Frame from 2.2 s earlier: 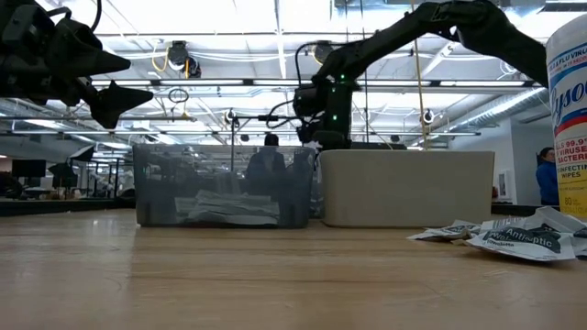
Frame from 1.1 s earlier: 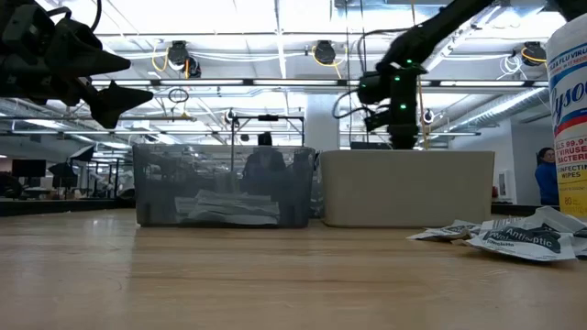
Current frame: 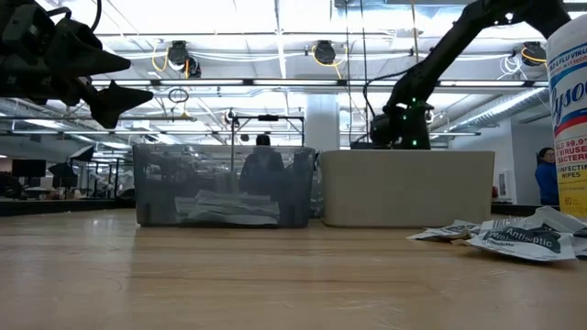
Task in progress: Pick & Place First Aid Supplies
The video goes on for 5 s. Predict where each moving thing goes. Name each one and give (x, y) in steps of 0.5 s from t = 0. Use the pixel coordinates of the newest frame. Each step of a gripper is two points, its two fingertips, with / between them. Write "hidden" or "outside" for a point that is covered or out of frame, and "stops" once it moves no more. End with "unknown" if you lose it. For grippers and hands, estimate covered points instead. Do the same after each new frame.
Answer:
robot's right gripper: (428, 201)/(429, 199) (440, 210)/(440, 209) (447, 201)/(447, 201) (458, 165)/(458, 165) (424, 148)/(424, 148) (363, 144)/(363, 144) (346, 145)/(346, 145) (330, 184)/(330, 184) (325, 193)/(327, 193) (321, 193)/(327, 193) (320, 173)/(327, 174)

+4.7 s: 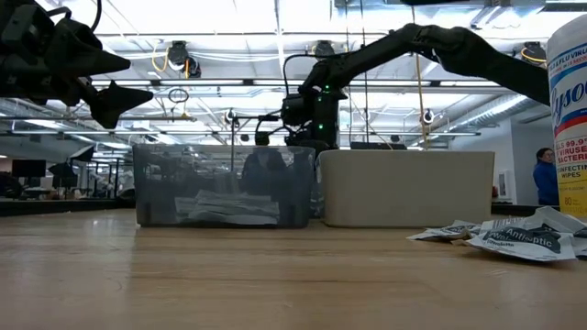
robot's right gripper: (320, 190)/(326, 190) (322, 162)/(330, 163) (334, 154)/(347, 155) (372, 150)/(390, 151) (444, 159)/(466, 156) (455, 171)/(477, 168) (456, 197)/(478, 193) (464, 209)/(473, 208) (468, 208)/(468, 208) (467, 182)/(467, 181) (461, 165)/(461, 165)

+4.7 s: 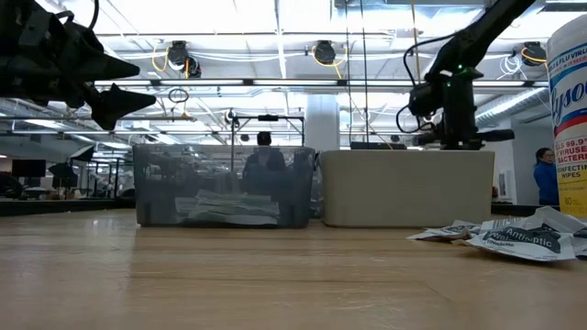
robot's right gripper: (465, 174)/(465, 174) (453, 157)/(453, 157) (453, 156)/(457, 156) (446, 159)/(464, 158) (448, 191)/(462, 190) (455, 209)/(470, 207) (462, 210)/(463, 210) (453, 174)/(453, 174) (442, 150)/(442, 150) (383, 156)/(383, 156) (345, 166)/(345, 166)

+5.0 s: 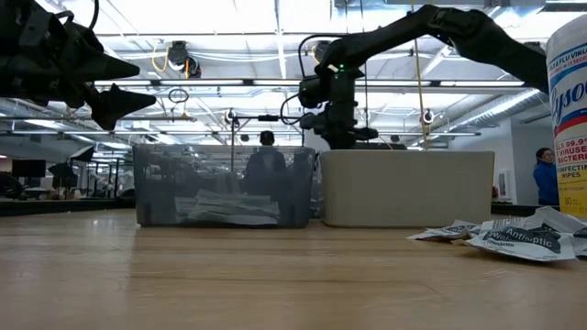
robot's right gripper: (345, 166)/(345, 166) (335, 186)/(335, 186) (326, 191)/(334, 192) (325, 167)/(338, 170) (378, 149)/(382, 152) (444, 131)/(441, 134) (523, 90)/(502, 103) outside outside outside outside

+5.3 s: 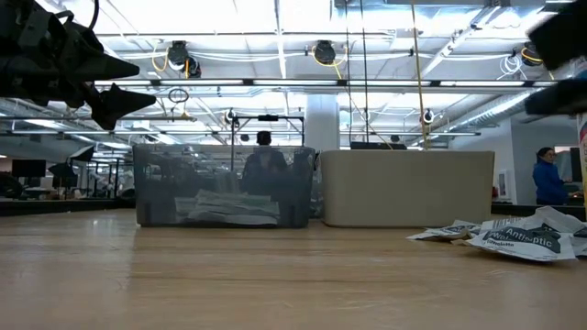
white antiseptic wipe packet: hidden (574, 62) (446, 106) (400, 142) hidden hidden hidden hidden hidden hidden hidden
robot's right gripper: outside outside (460, 101)/(458, 102) (405, 134)/(404, 135) (394, 175)/(393, 175) (399, 179)/(394, 181) (407, 173)/(398, 176) (403, 125)/(402, 135) (465, 86)/(450, 109) outside outside

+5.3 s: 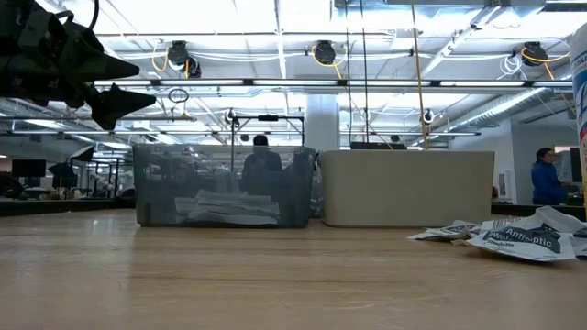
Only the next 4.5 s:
robot's right gripper: outside outside outside outside outside (433, 84)/(433, 84) (397, 130)/(397, 130) (368, 176)/(368, 176) (365, 177)/(362, 180) (384, 143)/(385, 150)

